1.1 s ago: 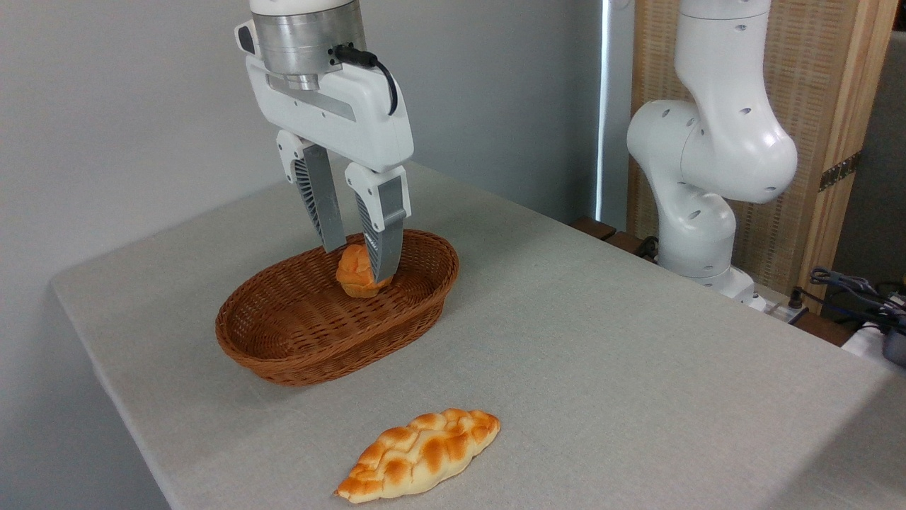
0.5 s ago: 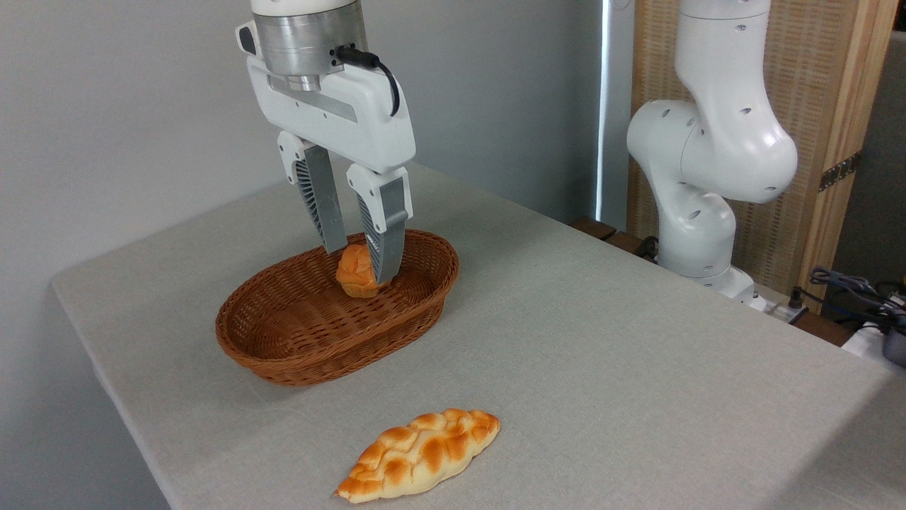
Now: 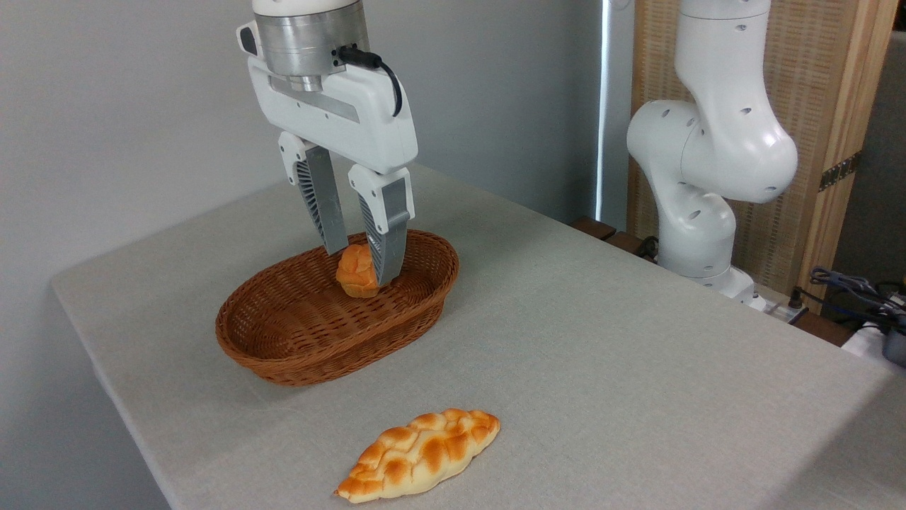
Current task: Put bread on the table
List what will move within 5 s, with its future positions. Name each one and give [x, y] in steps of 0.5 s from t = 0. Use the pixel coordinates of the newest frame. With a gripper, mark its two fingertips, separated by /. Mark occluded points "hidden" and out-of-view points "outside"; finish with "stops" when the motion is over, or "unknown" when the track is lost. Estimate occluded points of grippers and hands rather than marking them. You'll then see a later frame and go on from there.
round orange bread roll: [364, 271] [364, 271] [364, 271] [364, 271] [364, 271] [364, 271] [366, 274] [368, 276] [399, 296] [437, 320] [476, 344]
robot gripper: [335, 252]/[388, 285] [328, 239]/[374, 269] [329, 224]/[358, 255] [336, 228]/[358, 259] [347, 245]/[369, 275] [356, 256]/[375, 284] [360, 260]/[374, 282] [364, 263]/[374, 280] [398, 281]/[402, 299] [438, 303]/[437, 325] [478, 324]/[471, 350]

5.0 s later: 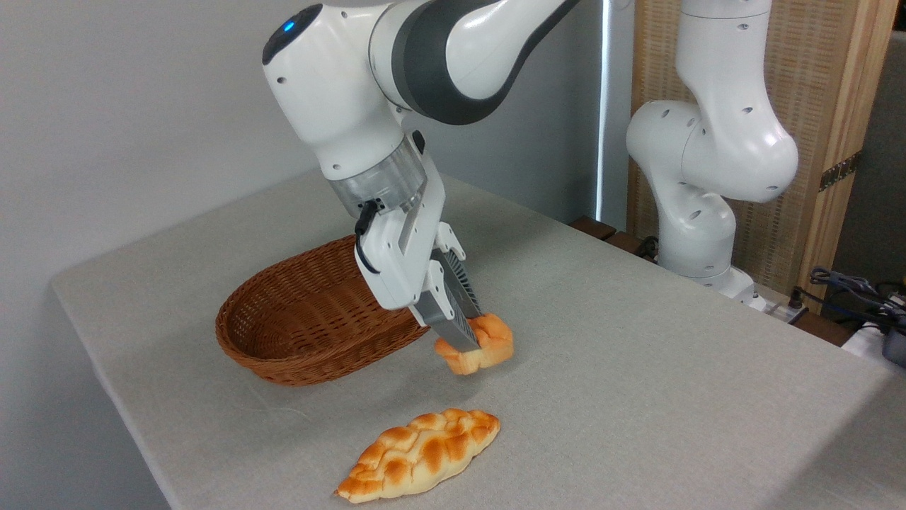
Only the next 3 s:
round orange bread roll: [476, 344] [503, 374] [520, 388] stops
robot gripper: [478, 324]/[471, 350] [501, 333]/[490, 375] [459, 306]/[452, 354] [310, 256]/[353, 288] [320, 256]/[363, 288] [331, 255]/[374, 288] [337, 255]/[381, 288]

